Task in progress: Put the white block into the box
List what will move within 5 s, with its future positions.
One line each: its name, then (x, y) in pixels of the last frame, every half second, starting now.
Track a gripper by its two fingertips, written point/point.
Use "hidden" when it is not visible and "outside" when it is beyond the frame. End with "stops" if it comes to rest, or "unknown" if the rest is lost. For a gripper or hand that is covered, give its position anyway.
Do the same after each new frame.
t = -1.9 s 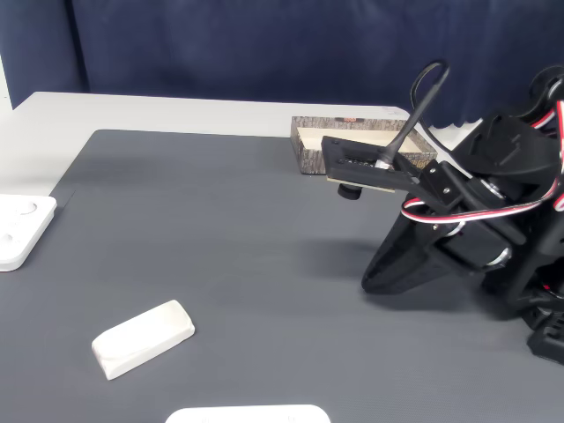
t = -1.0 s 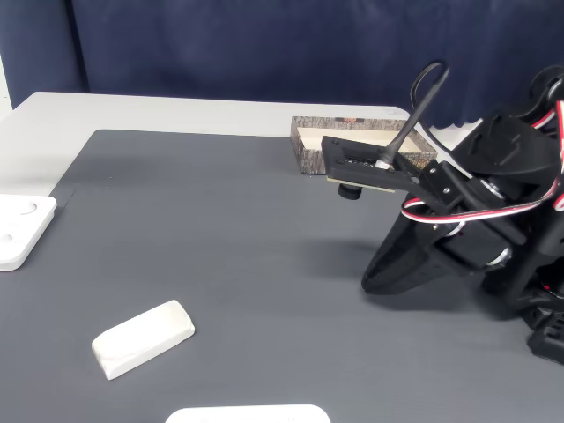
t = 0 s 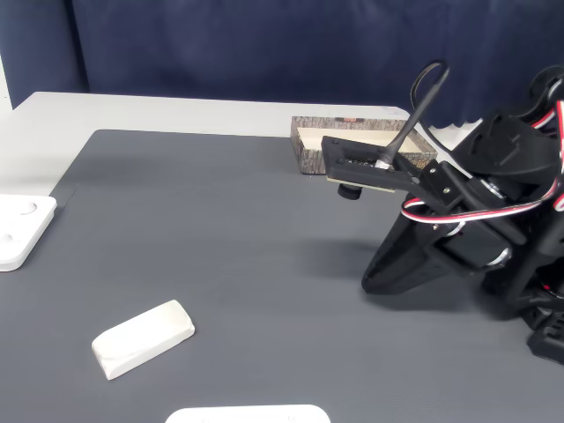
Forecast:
gripper: (389, 304)/(389, 304) (390, 306)/(390, 306) (379, 279)/(379, 279) (370, 260)/(370, 260) (329, 254)/(329, 254) (282, 252)/(282, 252) (239, 278)/(239, 278) (176, 313)/(176, 313) (153, 318)/(153, 318) (156, 328)/(156, 328) (169, 335)/(169, 335)

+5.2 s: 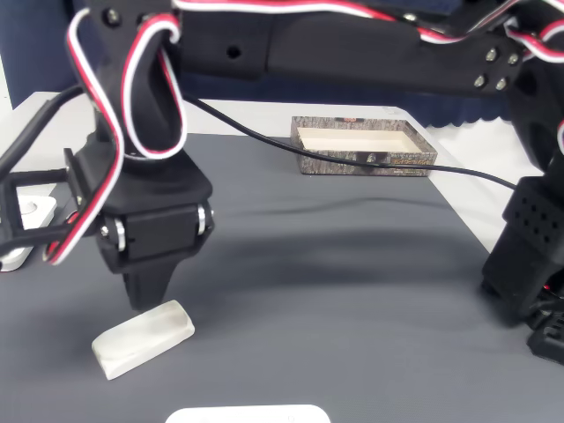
gripper: (173, 336)/(173, 336) (170, 336)/(170, 336) (166, 329)/(166, 329) (165, 322)/(138, 307) (159, 312)/(115, 283) (159, 316)/(114, 280) (156, 312)/(109, 273) (154, 314)/(108, 275) (157, 322)/(111, 285) (155, 326)/(108, 289) (155, 342)/(106, 304)

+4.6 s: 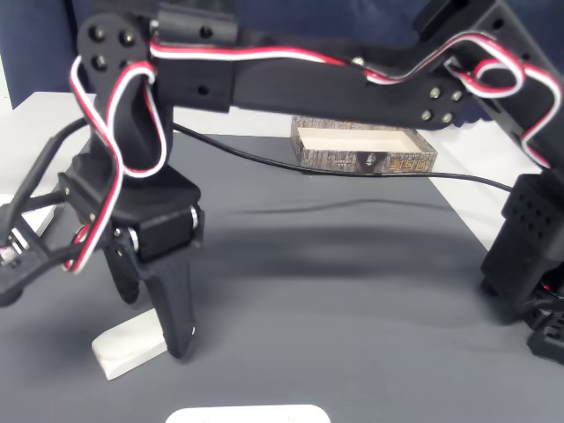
white block: (143, 339) (143, 339) (143, 339) (141, 338) (141, 336) (148, 333) (157, 269) (181, 211) (241, 164) (306, 116) (345, 109)
gripper: (157, 330)/(111, 293) (152, 342)/(103, 303) (150, 344)/(105, 309) (157, 351)/(123, 328) (165, 353)/(144, 340) (166, 353)/(146, 340) (174, 291)/(155, 278) (191, 237)/(173, 224) (255, 173)/(246, 162) (315, 110)/(316, 102) (354, 99)/(362, 95)

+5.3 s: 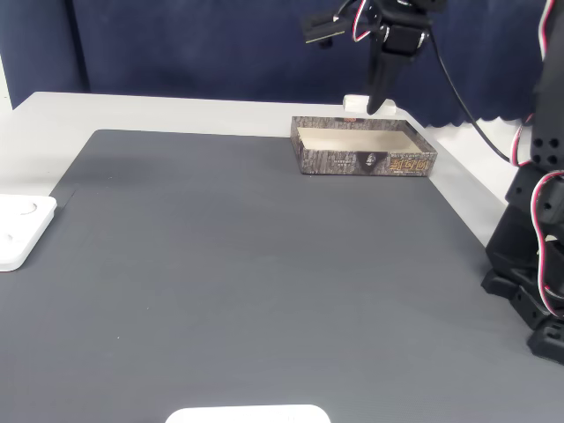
white block: (369, 105) (362, 124) (354, 143) (354, 145) (354, 144) (352, 148) stops
gripper: (362, 103)/(371, 100) (351, 121)/(361, 118) (347, 138)/(357, 136) (347, 141)/(357, 138) (346, 139)/(359, 136) (344, 137)/(367, 131) (347, 117)/(372, 110) (351, 86)/(375, 76) (328, 97)/(331, 83) (313, 143)/(310, 140) (329, 185)/(328, 185)

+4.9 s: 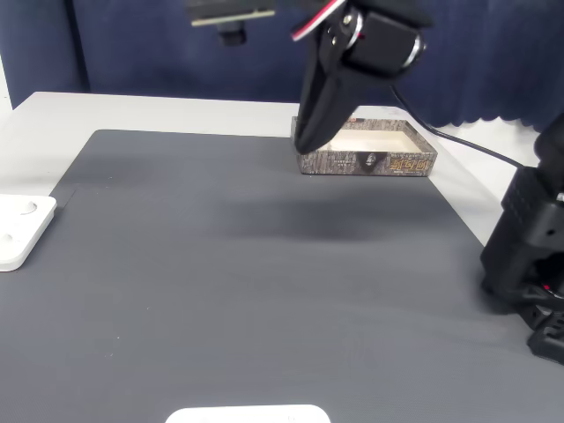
gripper: (325, 171)/(324, 171) (362, 236)/(361, 236) (356, 264)/(355, 264) (350, 267)/(350, 267) (360, 287)/(359, 287) (388, 312)/(387, 312) (394, 317)/(393, 317) stops

